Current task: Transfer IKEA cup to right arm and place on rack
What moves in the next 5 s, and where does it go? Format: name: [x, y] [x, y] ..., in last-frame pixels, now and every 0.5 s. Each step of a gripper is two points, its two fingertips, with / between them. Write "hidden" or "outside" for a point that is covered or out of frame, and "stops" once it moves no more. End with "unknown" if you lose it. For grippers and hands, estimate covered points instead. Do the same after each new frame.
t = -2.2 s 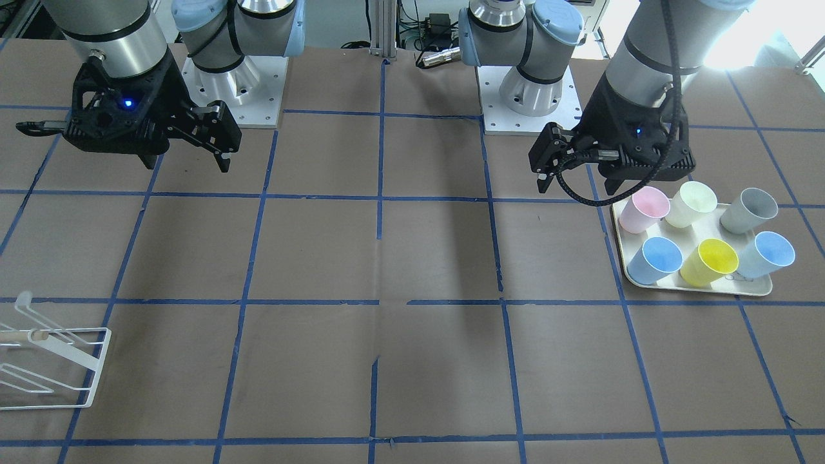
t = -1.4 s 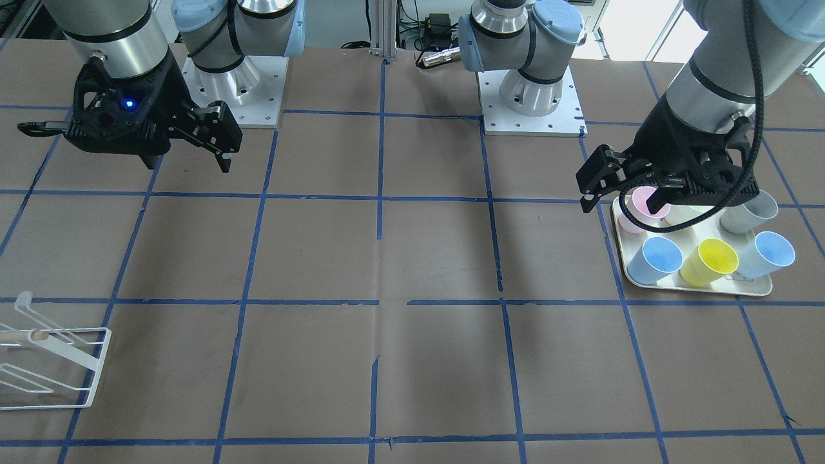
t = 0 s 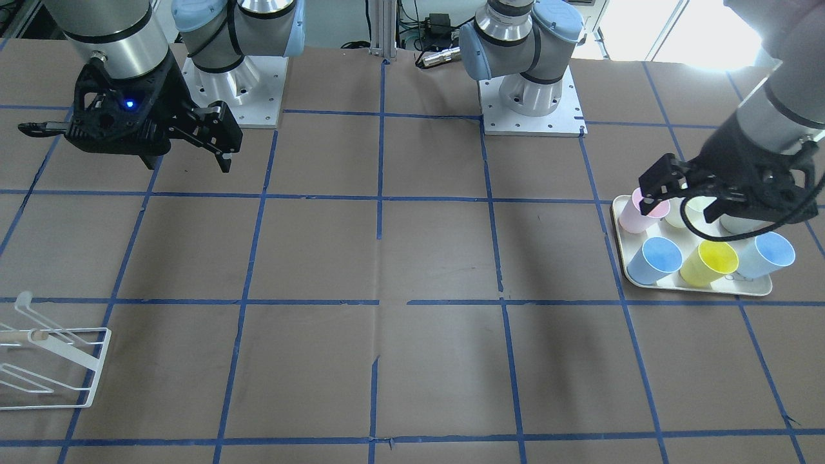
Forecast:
yellow cup: [710, 262] [710, 262] [710, 262] [710, 262] [711, 262] [715, 261] [719, 261] [717, 253] [702, 233] [572, 206] [438, 179]
robot's left gripper: [702, 218]/[643, 211] [766, 247]/[713, 230] [785, 259]/[740, 241] [775, 271]/[732, 253] [757, 274]/[715, 256] [746, 274]/[712, 259] [729, 267]/[728, 266] [761, 263]/[760, 263] [740, 242]/[739, 242] [585, 214]/[584, 214] [452, 192]/[451, 191]
robot's right gripper: [224, 168]/[158, 165] [224, 168]/[158, 164] [225, 167]/[158, 164] [225, 167]/[158, 163] [224, 166]/[158, 163] [224, 166]/[158, 163] [224, 166]/[158, 163] [224, 167]/[157, 164] [223, 168]/[156, 164] [222, 167]/[159, 165] [228, 156]/[178, 163]

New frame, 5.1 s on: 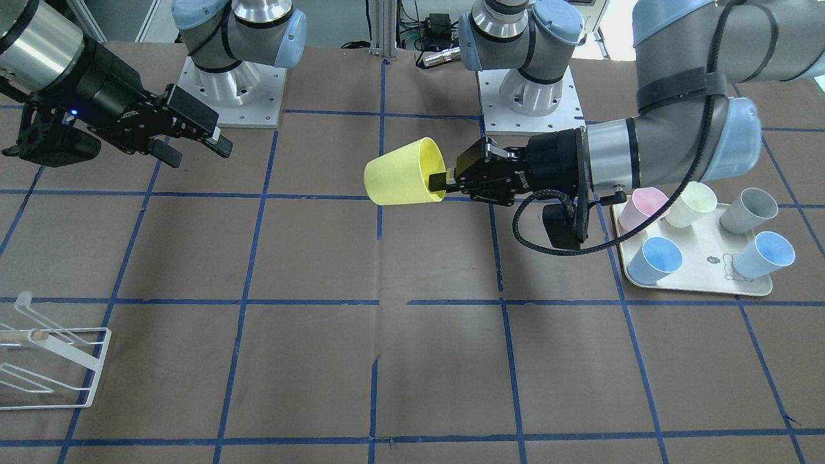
yellow cup: [405, 173] [373, 159] [340, 145] [308, 131] [307, 131] [307, 131] [308, 132] [309, 133] [307, 136] [304, 138] [290, 145]
robot's left gripper: [427, 186]/[427, 185] [354, 171]/[354, 170] [328, 149]/[328, 148] [326, 144]/[326, 143] [326, 144]/[326, 143] [326, 145]/[326, 145] [326, 145]/[326, 144] [326, 144]/[326, 143] [326, 146]/[325, 140] [329, 151]/[327, 134] [351, 165]/[351, 148]
robot's right gripper: [229, 152]/[185, 161] [231, 139]/[212, 153] [239, 147]/[236, 140] [237, 164]/[244, 129] [269, 164]/[272, 126] [293, 164]/[291, 126] [297, 162]/[293, 126] [299, 159]/[297, 132] [297, 159]/[295, 133] [294, 160]/[293, 134] [271, 169]/[273, 143]

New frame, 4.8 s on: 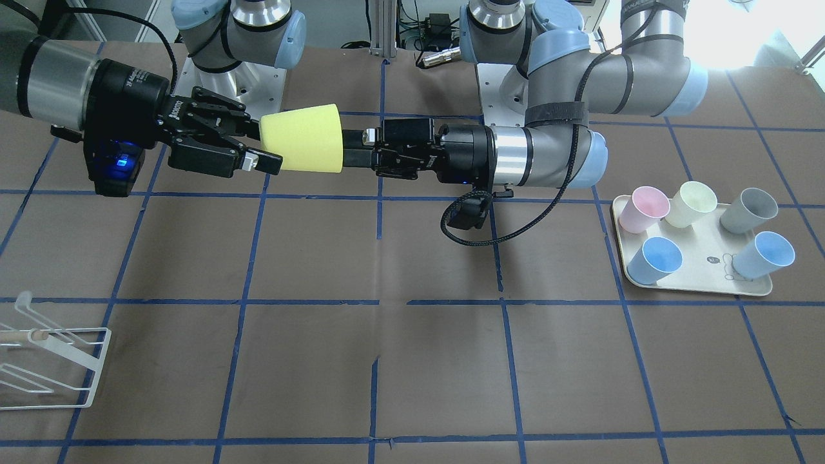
yellow cup: [303, 139] [260, 158] [217, 177] [159, 206] [89, 242] [36, 264] [18, 281] [15, 297] [26, 302] [34, 310] [37, 313]
robot's left gripper: [339, 157]/[338, 140] [394, 192]/[392, 175] [468, 230]/[448, 221] [549, 256]/[507, 255] [587, 219]/[522, 218] [581, 161]/[518, 159] [596, 182]/[535, 181] [613, 189]/[550, 188] stops
robot's right gripper: [282, 165]/[282, 139] [239, 181]/[241, 157] [205, 196]/[192, 176] [150, 220]/[122, 206] [84, 250]/[41, 244] [20, 265]/outside [3, 292]/outside [5, 300]/outside [22, 309]/outside [32, 304]/outside [78, 261]/[9, 262]

